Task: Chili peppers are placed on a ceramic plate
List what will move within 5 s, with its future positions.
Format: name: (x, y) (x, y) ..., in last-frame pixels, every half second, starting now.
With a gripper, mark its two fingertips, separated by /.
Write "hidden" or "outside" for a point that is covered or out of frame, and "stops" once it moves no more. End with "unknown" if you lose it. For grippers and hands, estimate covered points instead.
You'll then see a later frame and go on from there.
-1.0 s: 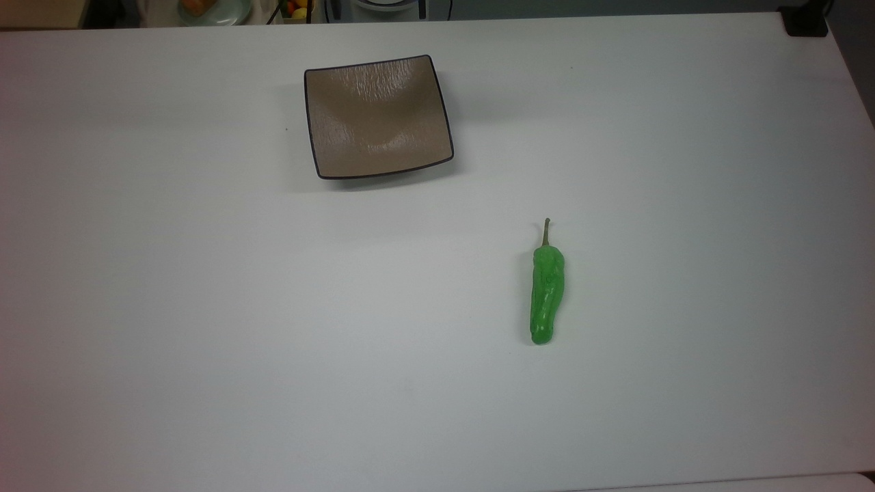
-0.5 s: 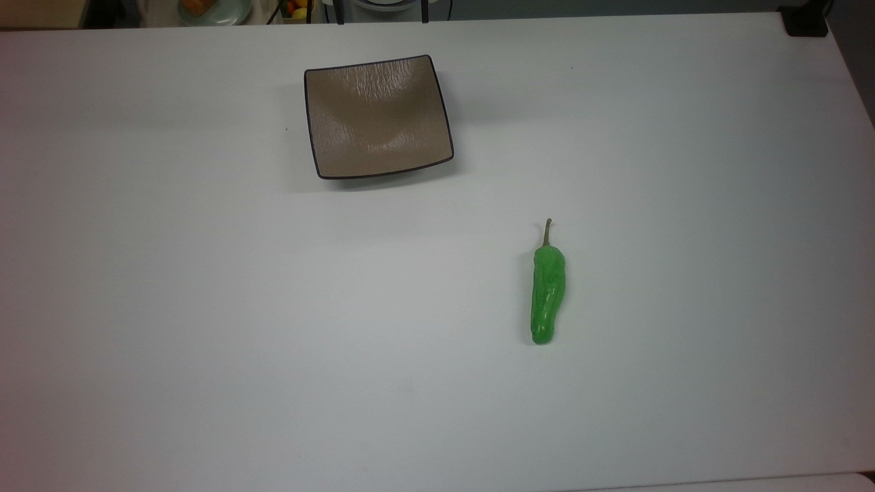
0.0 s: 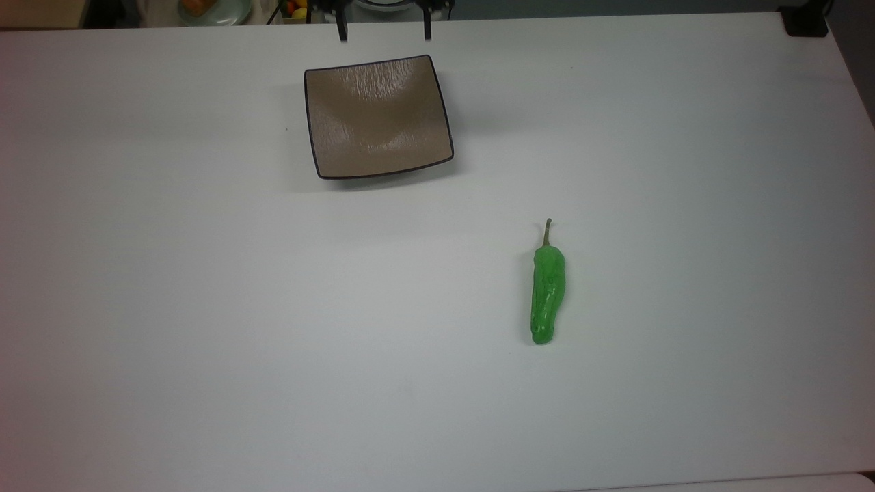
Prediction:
green chili pepper: (547, 288) (547, 288) (547, 288) (547, 288) (547, 288) (547, 288) (546, 288) (544, 287) (546, 288) (527, 230) (475, 120)
gripper: (348, 37)/(423, 35) (362, 93)/(437, 93) (455, 182)/(527, 186) (502, 249)/(568, 253) (510, 280)/(572, 282) (518, 287)/(579, 287) (525, 292)/(570, 293) (535, 294)/(560, 295) (536, 296)/(562, 296) (518, 243)/(547, 244) (460, 127)/(491, 129)

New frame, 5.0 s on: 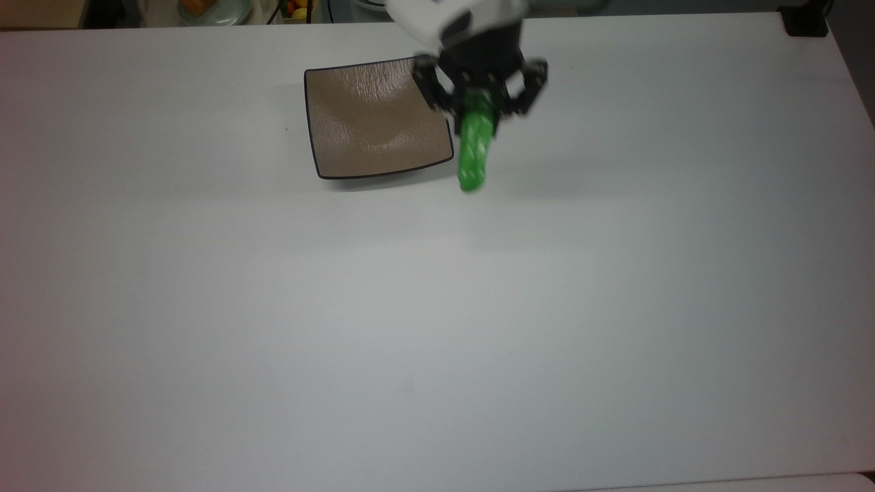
green chili pepper: (477, 123) (418, 56) (402, 54) (389, 88) (373, 118) (367, 120) (369, 123) (374, 125) stops
gripper: (462, 131)/(493, 133) (403, 57)/(434, 59) (391, 55)/(419, 58) (380, 90)/(405, 94) (366, 121)/(389, 126) (360, 125)/(382, 131) (359, 124)/(382, 130) (347, 115)/(399, 130) (350, 90)/(410, 106) (362, 24)/(433, 38) (349, 33)/(423, 27)

